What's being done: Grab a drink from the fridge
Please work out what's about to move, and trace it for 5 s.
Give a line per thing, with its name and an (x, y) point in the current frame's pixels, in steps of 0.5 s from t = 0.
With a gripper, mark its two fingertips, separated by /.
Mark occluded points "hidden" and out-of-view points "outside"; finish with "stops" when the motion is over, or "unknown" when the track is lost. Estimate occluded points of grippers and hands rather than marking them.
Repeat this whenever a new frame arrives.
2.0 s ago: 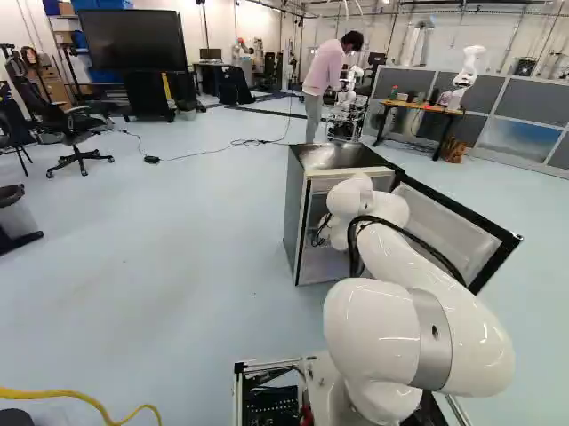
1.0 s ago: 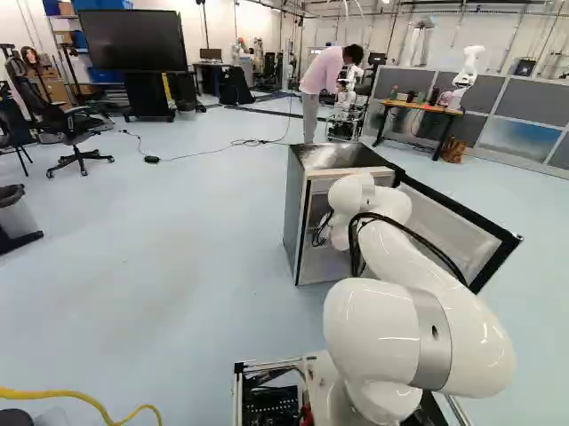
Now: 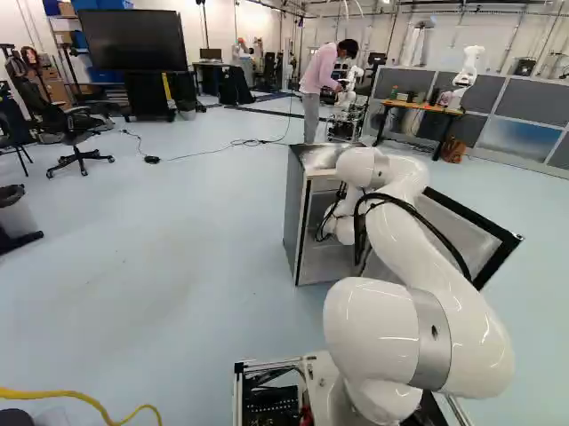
robot's right gripper: (345, 202)/(353, 204) (345, 207)/(354, 209) (343, 211)/(352, 213) (342, 212)/(352, 214) (341, 212)/(351, 214) (340, 212)/(351, 214) (337, 212)/(349, 214) (338, 206)/(350, 208) (340, 198)/(352, 200) (341, 189)/(353, 190) (341, 178)/(353, 179)

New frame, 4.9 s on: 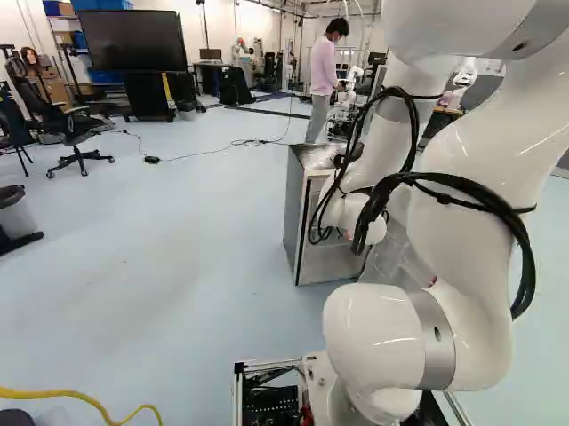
robot's right gripper: (341, 180)/(353, 182) (340, 167)/(352, 169) (336, 157)/(348, 158) (332, 152)/(343, 153) (328, 147)/(338, 149) (326, 148)/(337, 149) (326, 150)/(336, 152) (318, 150)/(345, 154) (320, 147)/(352, 151) (333, 141)/(367, 147) (349, 135)/(385, 141)

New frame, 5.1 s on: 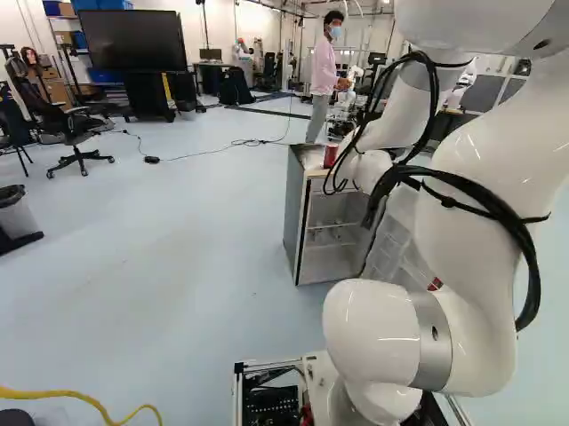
robot's right gripper: (352, 134)/(388, 141) (365, 144)/(402, 152) (382, 150)/(419, 161) (397, 158)/(435, 171) (411, 166)/(449, 182) (423, 173)/(460, 192) (432, 179)/(469, 199) (441, 184)/(477, 204) (444, 189)/(479, 210) (446, 185)/(481, 206) (443, 183)/(478, 204)

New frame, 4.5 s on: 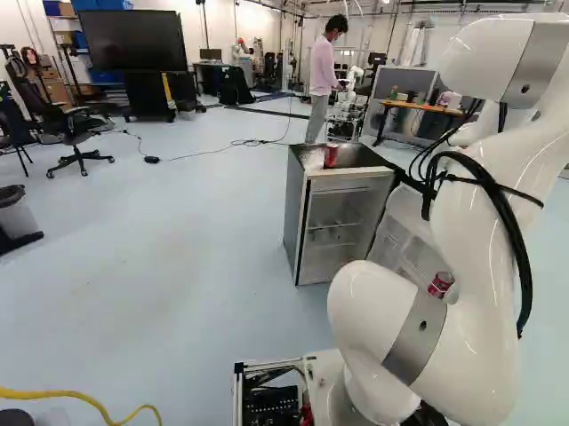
black mini fridge door: (429, 254) (429, 254) (429, 254) (429, 254) (429, 254) (421, 256) (400, 257) (375, 253) (361, 247) (354, 240) (347, 234)
red soda can: (440, 285) (440, 285) (440, 285) (440, 285) (440, 285) (429, 286) (412, 287) hidden hidden hidden hidden
robot's right gripper: (446, 185)/(481, 206) (443, 183)/(478, 204) (445, 183)/(480, 205) (447, 189)/(482, 211) (446, 197)/(480, 221) (437, 204)/(470, 229) (428, 209)/(461, 235) (416, 213)/(450, 241) (402, 216)/(437, 245) (390, 219)/(425, 247) (380, 221)/(416, 248)

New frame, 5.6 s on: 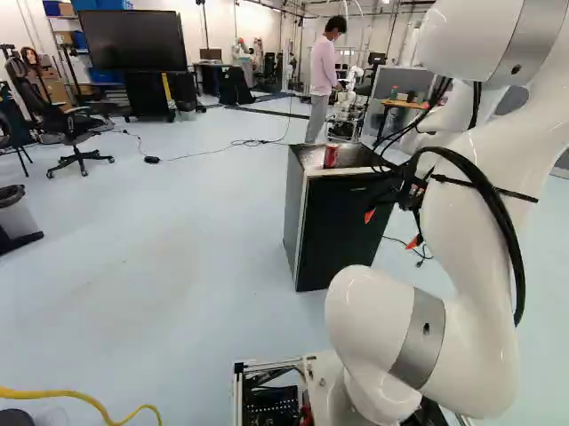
robot's right gripper: (366, 224)/(403, 249) (354, 221)/(390, 242) (344, 211)/(378, 229) (337, 201)/(370, 216) (330, 192)/(361, 205) (330, 192)/(361, 205) (333, 197)/(365, 210) (334, 189)/(367, 201) (331, 173)/(364, 184) (324, 155)/(357, 163) (316, 143)/(348, 148)

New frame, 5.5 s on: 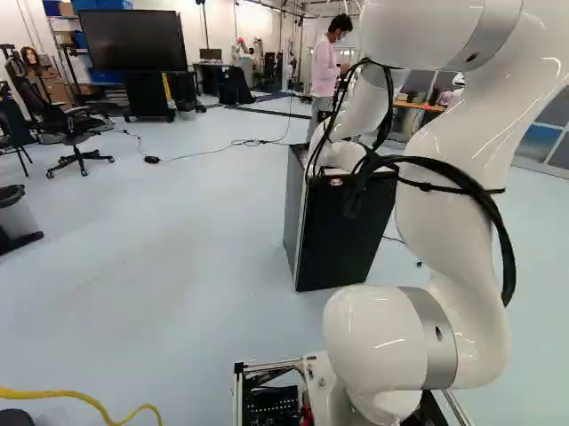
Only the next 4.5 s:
robot's right gripper: (310, 145)/(341, 147) (310, 151)/(340, 153) (315, 150)/(344, 152) (323, 148)/(335, 149) (325, 140)/(336, 141) (325, 136)/(336, 137) (323, 138)/(335, 139) (319, 143)/(331, 143) (313, 153)/(326, 153) (308, 168)/(322, 168)

